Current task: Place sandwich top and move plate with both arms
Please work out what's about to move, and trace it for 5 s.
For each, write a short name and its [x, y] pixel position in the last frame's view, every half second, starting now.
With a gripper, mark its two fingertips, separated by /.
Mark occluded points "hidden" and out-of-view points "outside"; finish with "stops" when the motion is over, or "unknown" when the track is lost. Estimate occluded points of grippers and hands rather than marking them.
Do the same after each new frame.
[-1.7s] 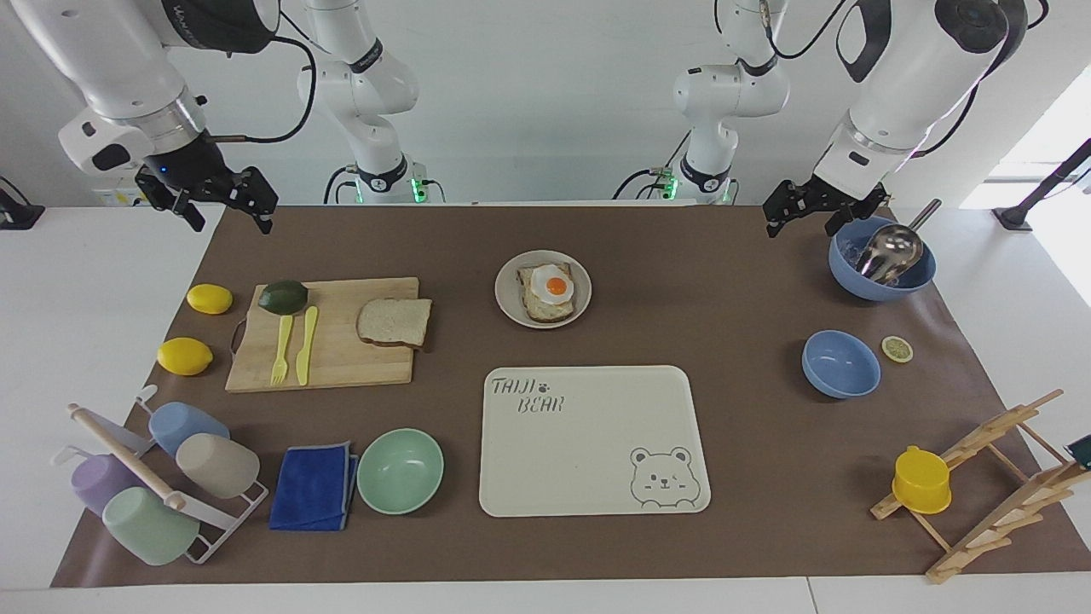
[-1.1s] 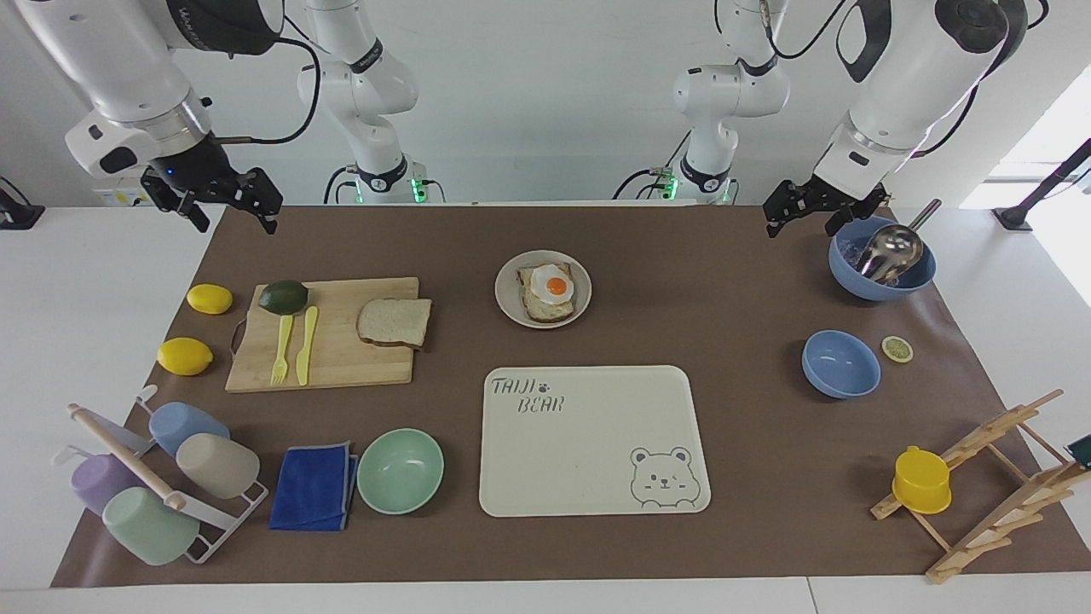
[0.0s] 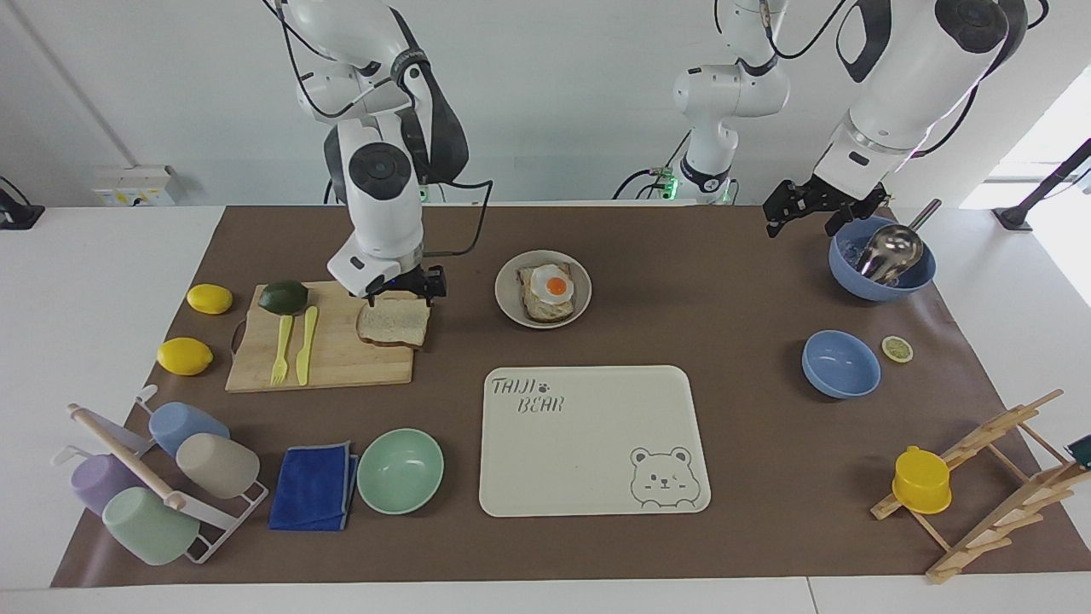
plain bread slice: [394, 322] [394, 322] [394, 322] [393, 322] [390, 322] [457, 301] [514, 288] [537, 287] stops
robot's right gripper: [381, 304]/[431, 305] [392, 306]/[438, 307] [398, 312]/[439, 313] [392, 316]/[433, 316] [404, 316]/[424, 316] [434, 297]/[440, 297] [524, 265]/[528, 264] [548, 269]/[552, 268] [553, 274]/[563, 271] [534, 270]/[576, 263] [366, 244]/[422, 245]

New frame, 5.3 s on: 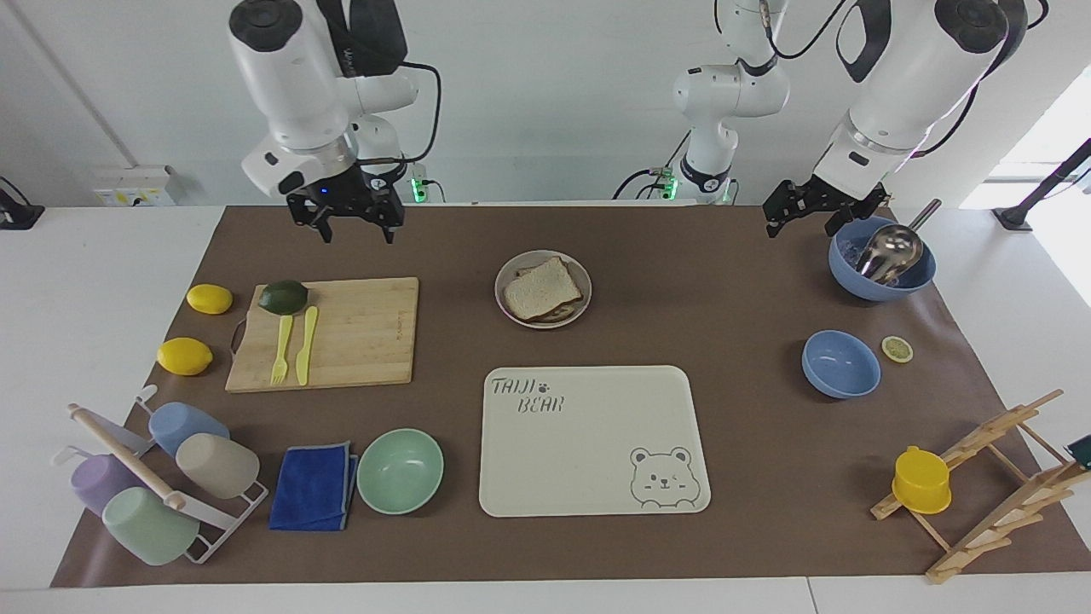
robot's left gripper: [775, 234]/[830, 231] [775, 234]/[830, 231] [775, 233]/[829, 231] [774, 227]/[829, 224] [742, 238]/[796, 236] [639, 257]/[686, 258] [590, 270]/[630, 268] [578, 272]/[610, 269] [576, 275]/[598, 273] [583, 278]/[587, 277] [584, 279]/[586, 279]
robot's right gripper: [285, 240]/[343, 242] [263, 247]/[321, 247] [265, 254]/[324, 251] [249, 251]/[309, 249] [237, 249]/[299, 246] stops

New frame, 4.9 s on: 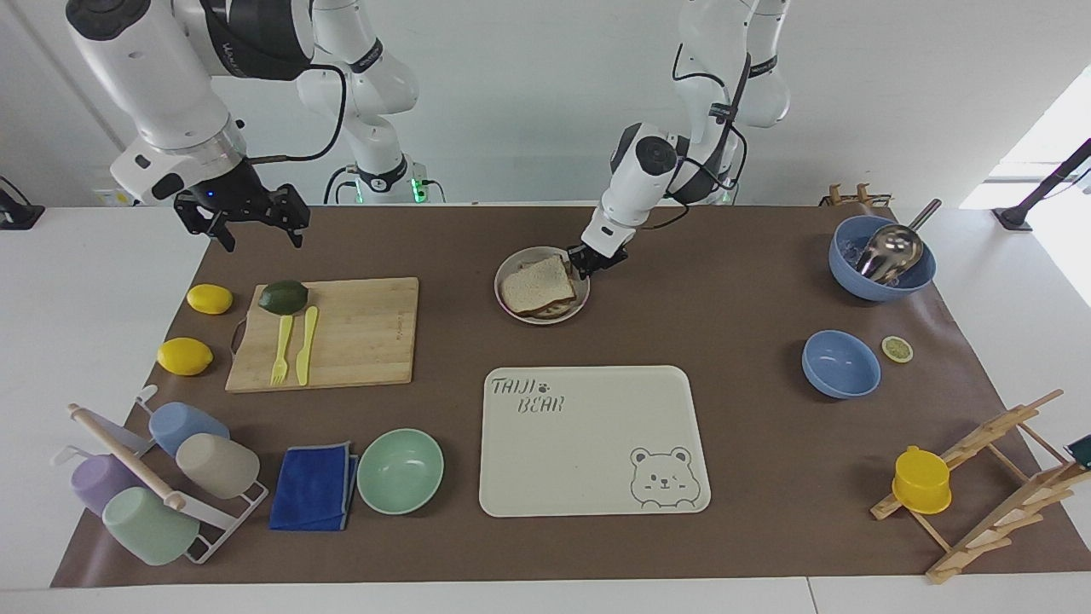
plain bread slice: [537, 287] [570, 333] [601, 413] [603, 435] stops
round beige plate: [542, 285] [574, 330] [605, 409] [610, 432] stops
bread slice with fried egg: [544, 288] [577, 333] [609, 413] [613, 435] stops
robot's left gripper: [583, 278]/[585, 278] [620, 312]/[621, 312] [657, 397]/[659, 397] [661, 417]/[663, 416] [655, 417]/[675, 415] [706, 393]/[748, 388] [783, 313]/[834, 307] [797, 242]/[849, 236] [778, 255]/[829, 250] [782, 251]/[833, 247] [785, 238]/[838, 234]

